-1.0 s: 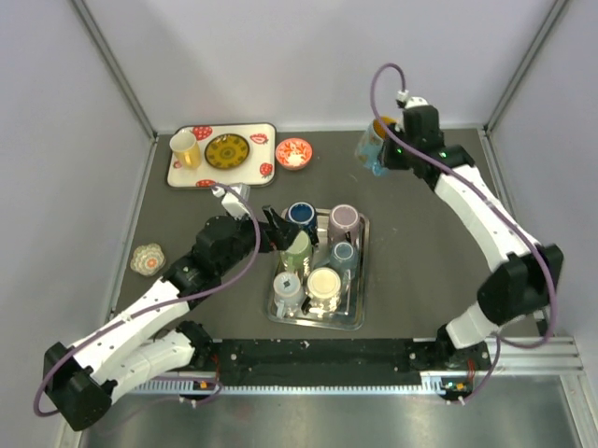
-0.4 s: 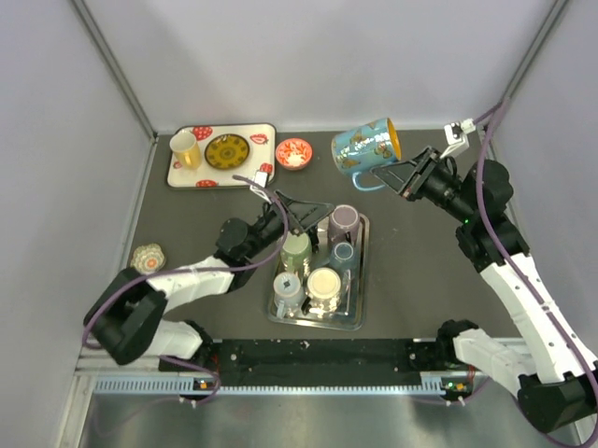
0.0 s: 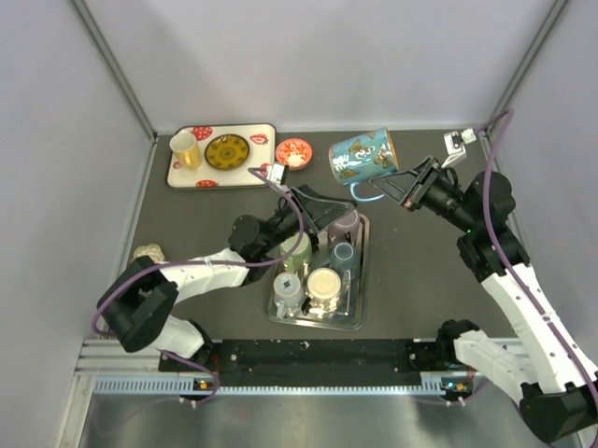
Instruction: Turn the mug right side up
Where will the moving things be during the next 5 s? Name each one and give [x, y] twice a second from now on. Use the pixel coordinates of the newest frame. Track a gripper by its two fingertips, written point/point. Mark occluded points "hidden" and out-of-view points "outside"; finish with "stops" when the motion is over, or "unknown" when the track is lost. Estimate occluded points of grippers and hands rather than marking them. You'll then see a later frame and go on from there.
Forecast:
blue butterfly mug: [363, 161] [361, 164] [366, 169] [370, 174] [362, 180] [352, 187] [350, 208] [350, 250] [347, 286] [345, 304] [347, 303]
robot's left gripper: [355, 201]/[352, 203] [365, 193]/[364, 194] [366, 191]/[365, 191] [367, 195]/[366, 195] [355, 200]/[356, 202] [341, 206]/[343, 208] [340, 224]/[343, 227] [332, 254]/[335, 258] [332, 307]/[335, 312] [328, 314]/[332, 318] [328, 318]/[332, 322]
robot's right gripper: [371, 179]/[373, 180] [368, 185]/[369, 186] [368, 195]/[370, 195] [371, 200]/[372, 199] [367, 207]/[370, 205] [369, 212]/[374, 209] [371, 214]/[376, 212] [391, 217]/[399, 214] [407, 221]/[416, 218] [405, 227]/[414, 225] [403, 230]/[412, 228]

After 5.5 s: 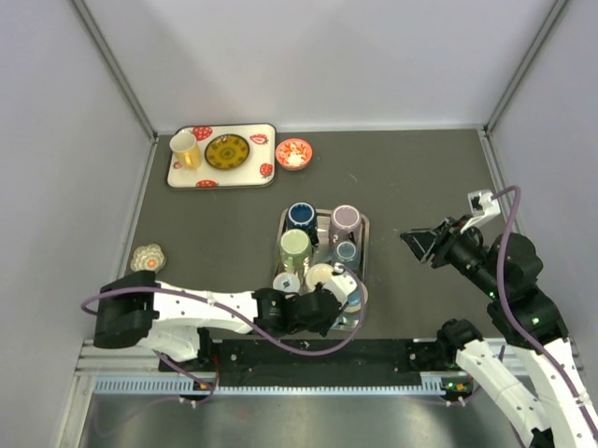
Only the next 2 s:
robot's left gripper: [333, 312]/[337, 316] [330, 311]/[336, 317] [328, 309]/[341, 324] [285, 258]/[316, 273] [225, 227]/[257, 220]

